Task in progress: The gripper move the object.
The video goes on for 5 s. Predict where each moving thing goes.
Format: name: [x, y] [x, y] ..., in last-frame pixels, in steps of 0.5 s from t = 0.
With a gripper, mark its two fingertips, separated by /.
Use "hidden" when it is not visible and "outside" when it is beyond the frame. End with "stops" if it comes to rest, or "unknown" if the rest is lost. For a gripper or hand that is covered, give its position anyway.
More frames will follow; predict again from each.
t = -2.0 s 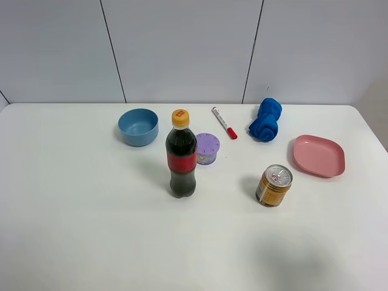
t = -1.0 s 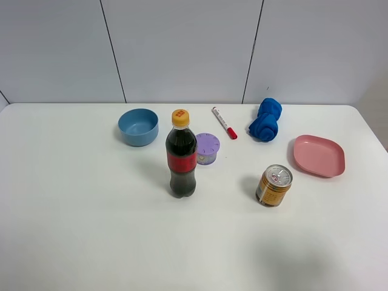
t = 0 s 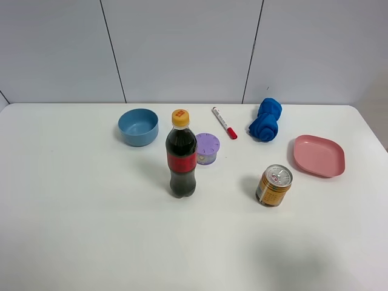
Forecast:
black robot gripper: outside outside outside [53, 104]/[3, 72] [132, 124]/[82, 92] [177, 155]/[134, 116] [189, 161]/[148, 126] [195, 167]/[154, 135] [197, 167]/[157, 139] stops

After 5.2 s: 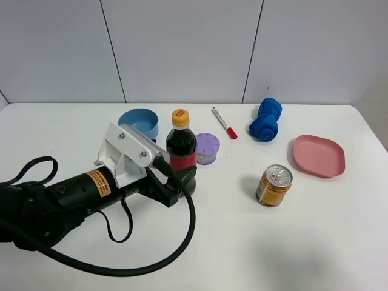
cola bottle with yellow cap: [181, 156] [181, 156] [182, 155] [185, 154] [184, 153] [183, 154] [185, 138] [193, 72] [179, 53] [185, 71] [187, 83]
black robot gripper: [196, 169]/[156, 141] [200, 167]/[160, 140] [211, 163]/[172, 136] [217, 160]/[179, 135] [210, 154]/[178, 135] [206, 149]/[180, 134] [209, 134]/[181, 118] [218, 70]/[190, 55] [200, 46]/[175, 36] [202, 63]/[181, 54] [203, 75]/[183, 67]

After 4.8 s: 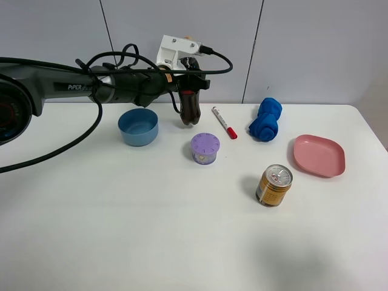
black robot gripper: [205, 75]/[185, 67] [200, 76]/[180, 68] [201, 76]/[178, 67] [204, 70]/[173, 61] [196, 37]/[164, 28] outside outside outside outside outside outside

